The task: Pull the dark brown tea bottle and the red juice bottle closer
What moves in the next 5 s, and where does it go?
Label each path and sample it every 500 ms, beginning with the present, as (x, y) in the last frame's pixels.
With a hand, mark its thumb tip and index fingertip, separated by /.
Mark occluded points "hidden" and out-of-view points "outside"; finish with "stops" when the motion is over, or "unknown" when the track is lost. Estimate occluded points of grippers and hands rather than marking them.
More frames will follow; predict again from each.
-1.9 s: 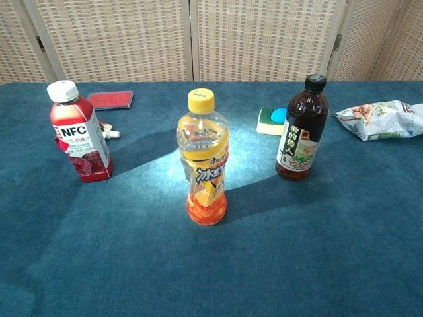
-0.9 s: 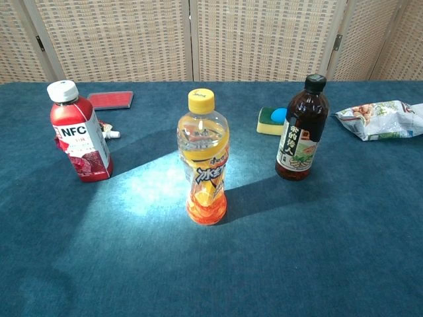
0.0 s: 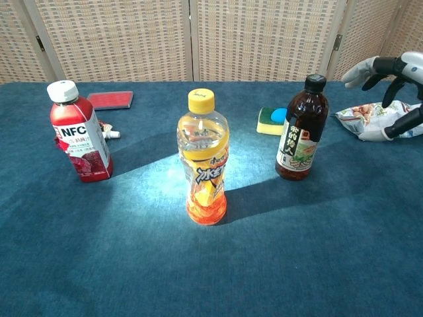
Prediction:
dark brown tea bottle: (302, 130) (302, 130) (300, 131) (301, 130) (301, 132) (305, 127) (307, 143) (307, 158) (305, 165) (302, 167) (301, 167)
right robot hand: (360, 137)/(342, 80) (325, 149)/(315, 92) (314, 156)/(303, 102) (307, 154)/(302, 104) (298, 158)/(300, 112) (297, 152)/(305, 106) (301, 170)/(308, 119) (303, 185)/(307, 131) (303, 193)/(299, 133) (314, 192)/(290, 115) (362, 174)/(336, 79)

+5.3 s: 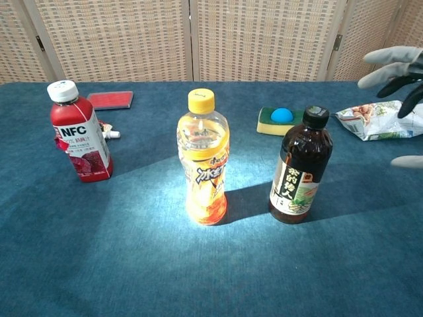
red NFC juice bottle: (81, 133) (81, 133) (81, 133) (81, 133) (81, 133) (81, 133) (81, 133) (81, 133) (84, 139) (71, 129) (66, 137)
left robot hand: outside outside outside outside (20, 130)/(17, 85) (39, 133)/(35, 93) (64, 132)/(58, 98) (81, 134)/(73, 104) (90, 134)/(79, 107) (79, 123)/(65, 92) (75, 134)/(58, 97)

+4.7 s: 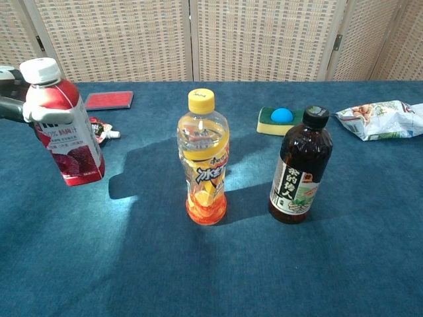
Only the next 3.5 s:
red NFC juice bottle: (65, 124) (67, 146) (81, 153) (82, 162) (82, 166) (79, 166) stops
left robot hand: (72, 118)/(58, 85) (77, 145)/(58, 106) (91, 154)/(76, 115) (92, 162)/(79, 125) (91, 168)/(79, 131) (48, 176)/(52, 120) (22, 181)/(35, 114) outside

